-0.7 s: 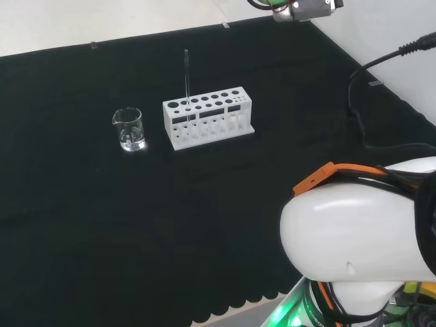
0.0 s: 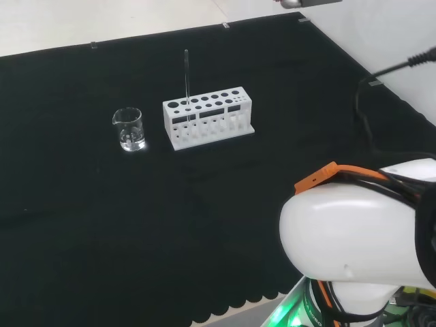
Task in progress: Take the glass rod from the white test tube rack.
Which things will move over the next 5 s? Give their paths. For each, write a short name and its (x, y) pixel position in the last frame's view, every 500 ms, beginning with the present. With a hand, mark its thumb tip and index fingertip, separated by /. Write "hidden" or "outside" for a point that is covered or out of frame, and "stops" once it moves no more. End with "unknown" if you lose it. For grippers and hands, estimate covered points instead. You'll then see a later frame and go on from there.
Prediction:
robot hand: outside outside outside outside outside outside outside outside (175, 35)/(185, 23) (178, 50)/(187, 37) (184, 58)/(191, 46)

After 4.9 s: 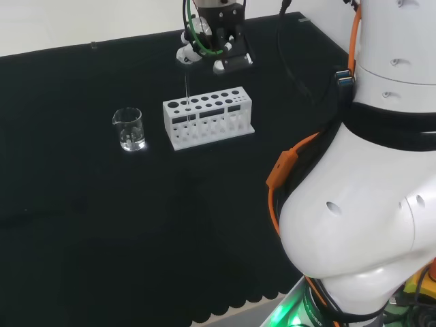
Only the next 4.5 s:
clear glass rod: (188, 93) (188, 93) (188, 93) (188, 93) (187, 93) (186, 93) (185, 88) (184, 80) (186, 69) (188, 56)
robot hand: (183, 58)/(191, 46) (185, 60)/(189, 49) (187, 61)/(187, 52) (189, 63)/(185, 55) (186, 64)/(183, 57) (185, 66)/(181, 60) (184, 61)/(180, 54) (183, 53)/(179, 47) (186, 43)/(182, 36) (189, 28)/(185, 22)

